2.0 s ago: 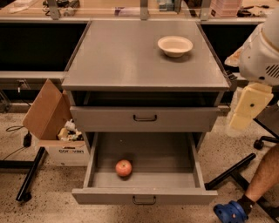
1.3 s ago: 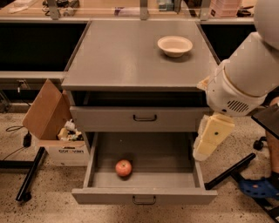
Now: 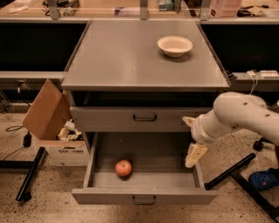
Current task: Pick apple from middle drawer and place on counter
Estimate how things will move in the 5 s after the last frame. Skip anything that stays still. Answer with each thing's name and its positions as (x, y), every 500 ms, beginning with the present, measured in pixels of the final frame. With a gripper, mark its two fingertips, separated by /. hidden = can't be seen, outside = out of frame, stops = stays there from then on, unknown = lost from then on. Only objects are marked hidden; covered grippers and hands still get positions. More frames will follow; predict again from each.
robot gripper with yellow fingers: (188, 166)/(183, 118) (185, 174)/(179, 126) (181, 182)/(175, 133) (174, 188)/(169, 140) (160, 190)/(158, 143) (150, 189)/(151, 145) (145, 184)/(148, 143) (137, 181)/(143, 141) (130, 181)/(139, 142) (126, 182)/(135, 144) (124, 184)/(133, 147)

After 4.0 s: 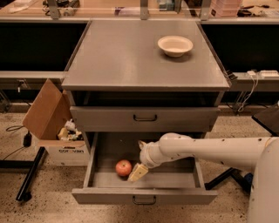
red apple: (123, 168) (123, 168) (123, 168) (123, 168) (123, 168) (123, 168) (124, 168) (128, 166) (133, 162) (142, 159) (143, 156)
robot gripper with yellow fingers: (130, 181)/(139, 142) (126, 182)/(135, 144) (124, 184)/(133, 147) (123, 185)/(132, 149) (120, 185)/(129, 150) (119, 179)/(125, 156) (120, 177)/(125, 158) (123, 175)/(127, 156) (129, 172)/(131, 152) (137, 169)/(139, 149) (138, 167)/(140, 145)

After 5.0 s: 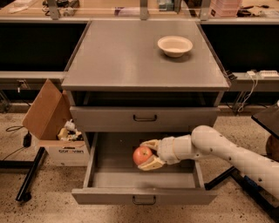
red apple: (143, 156) (142, 150) (141, 144) (140, 135) (147, 108) (152, 87) (154, 76) (153, 68) (153, 63) (153, 61) (151, 59)
robot gripper with yellow fingers: (138, 167)/(140, 145) (139, 163)/(137, 137) (137, 159)/(134, 130) (137, 151)/(134, 120) (140, 124)/(143, 91) (144, 104)/(150, 70) (145, 90)/(153, 59) (145, 81)/(153, 54) (146, 75)/(154, 52) (145, 70)/(153, 50) (143, 69)/(152, 50)

